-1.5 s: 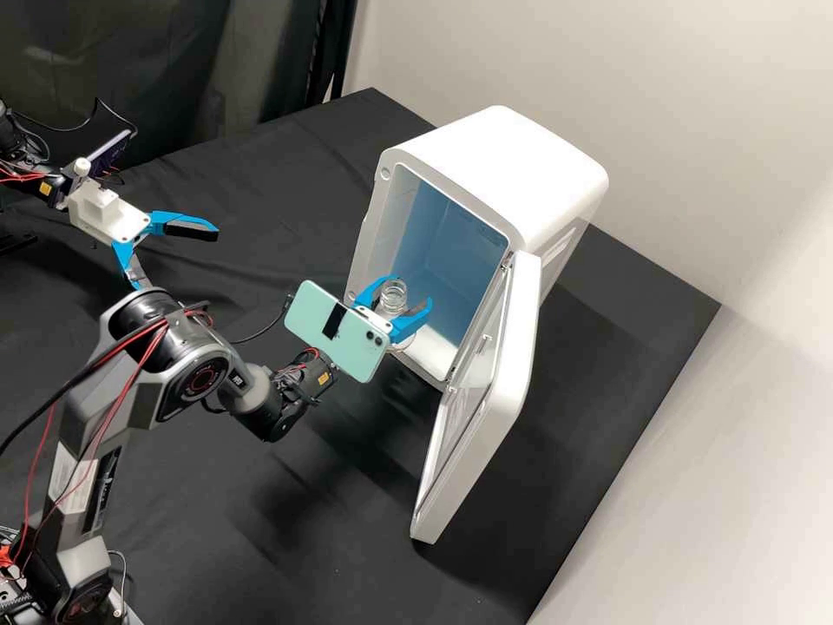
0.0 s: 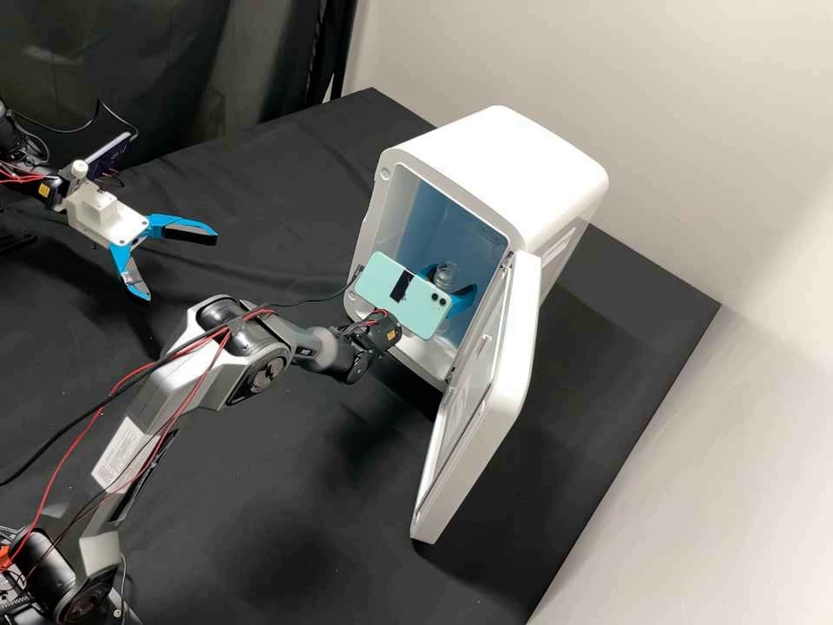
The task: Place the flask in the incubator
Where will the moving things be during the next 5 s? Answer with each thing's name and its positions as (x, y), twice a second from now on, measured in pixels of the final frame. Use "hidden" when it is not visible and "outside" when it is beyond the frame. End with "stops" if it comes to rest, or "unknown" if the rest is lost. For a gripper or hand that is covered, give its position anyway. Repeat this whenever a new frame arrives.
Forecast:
clear glass flask: (440, 302) (451, 292) (462, 282) (472, 272) (462, 277) (445, 285) (441, 290) (452, 293) (456, 296) stops
robot's right gripper: (457, 303) (474, 293) (494, 288) (477, 291) (460, 293) (469, 300) (469, 301) (470, 307) (463, 319) (461, 312) (460, 305)

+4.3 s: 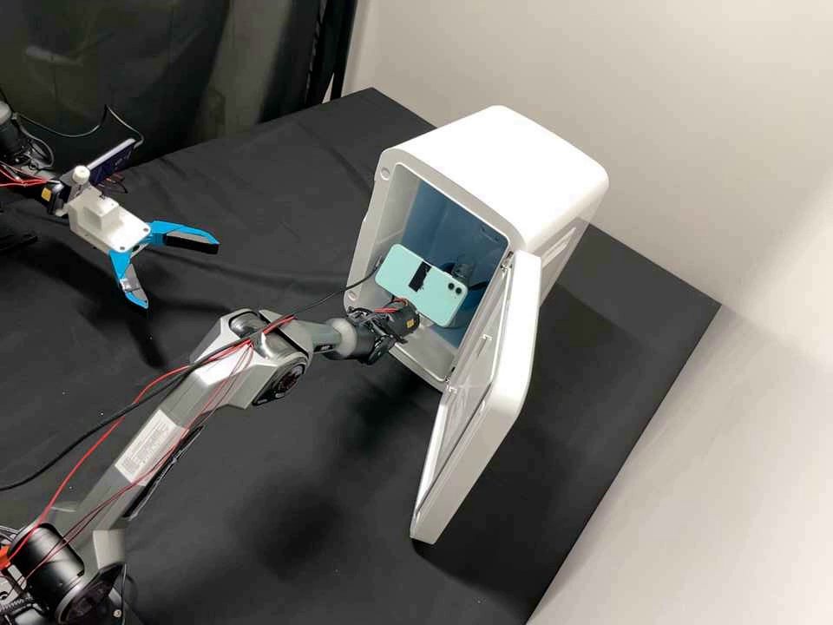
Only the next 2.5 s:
robot's right gripper: (469, 301) (469, 308) (463, 319) (462, 308) (458, 306) (448, 307)

